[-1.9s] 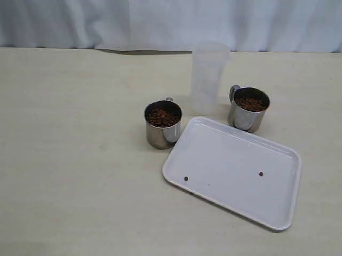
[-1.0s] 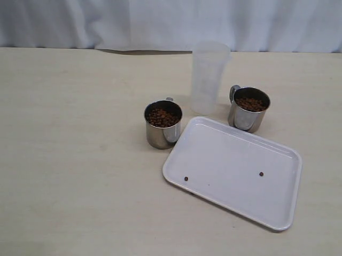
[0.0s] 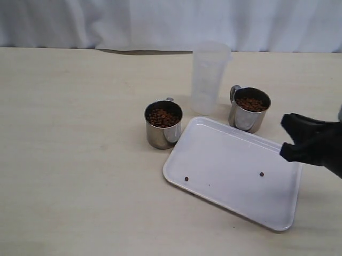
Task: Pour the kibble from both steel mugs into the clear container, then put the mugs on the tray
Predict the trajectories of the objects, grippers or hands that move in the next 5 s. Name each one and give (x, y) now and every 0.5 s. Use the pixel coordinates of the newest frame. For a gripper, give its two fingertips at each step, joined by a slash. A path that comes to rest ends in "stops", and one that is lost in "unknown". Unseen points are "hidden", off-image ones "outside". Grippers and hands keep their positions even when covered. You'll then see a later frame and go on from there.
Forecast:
steel mug: (249, 109) (248, 108) (246, 107) (245, 106) (244, 106) (244, 106) (244, 105) (258, 105) (282, 106) (292, 88) (295, 78)
robot's right gripper: (289, 118)/(292, 118) (241, 125)/(266, 115) (235, 123)/(258, 113) (237, 115)/(261, 107) (233, 111)/(255, 103) (229, 112)/(251, 104) (228, 109)/(249, 100) (235, 102)/(255, 95) (264, 92)/(287, 95) (273, 80)/(298, 85) (283, 76)/(312, 78)

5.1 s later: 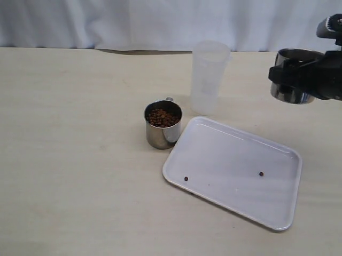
steel mug: (296, 76) (277, 45) (268, 33) (257, 31) (248, 26) (239, 24) (238, 22) (237, 25) (238, 26) (239, 25) (237, 23)
robot's right gripper: (275, 73)/(305, 72) (255, 46)/(287, 39) (250, 38)/(278, 23) (241, 39)/(267, 20) (233, 36)/(254, 12) (220, 34)/(238, 6) (226, 33)/(243, 4) (227, 34)/(239, 3) (231, 38)/(241, 6) (233, 37)/(241, 6) (228, 32)/(237, 0)

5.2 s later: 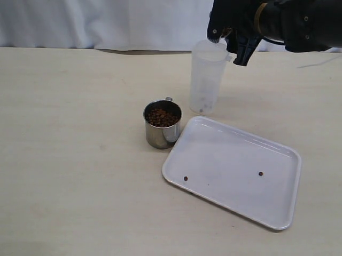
steel mug: (237, 22) (231, 22) (232, 22) (231, 22) (231, 23) (230, 26) (229, 26) (223, 27) stops
robot's right gripper: (228, 33)/(235, 0) (226, 32)/outside (229, 31)/outside (231, 30)/outside (229, 34)/(227, 3) (232, 33)/(229, 2) (232, 33)/(229, 2) (228, 33)/(223, 2) (230, 30)/(220, 1) (230, 27)/(215, 1) (231, 26)/(213, 2)

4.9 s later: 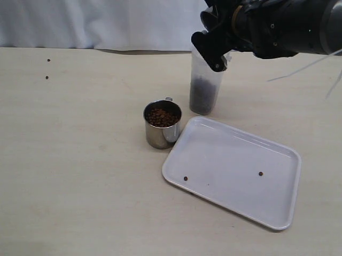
steel mug: (223, 26) (223, 26) (217, 25) (222, 22) (241, 19) (261, 33) (257, 67) (254, 101) (253, 108) stops
robot's right gripper: (231, 26)/(214, 2) (231, 26)/(212, 3) (229, 22)/outside (233, 21)/outside (237, 31)/outside (261, 41)/(283, 16) (249, 106)/(266, 95) (239, 107)/(257, 92) (307, 74)/(319, 73) outside outside

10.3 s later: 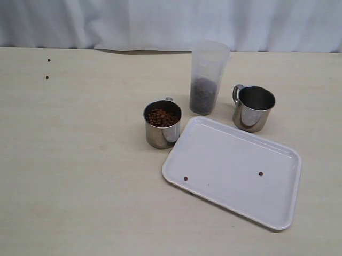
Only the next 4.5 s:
steel mug: (163, 124) (163, 124) (163, 124) (163, 124) (163, 124) (163, 124) (162, 123) (159, 117) (150, 109) (136, 89)
robot's left gripper: outside outside (74, 131)/(74, 131) (121, 113)/(133, 135) (135, 114)/(147, 138) (158, 114)/(168, 138) (169, 113)/(179, 137) (166, 109)/(177, 127) (163, 108)/(172, 126) (147, 80)/(155, 94)

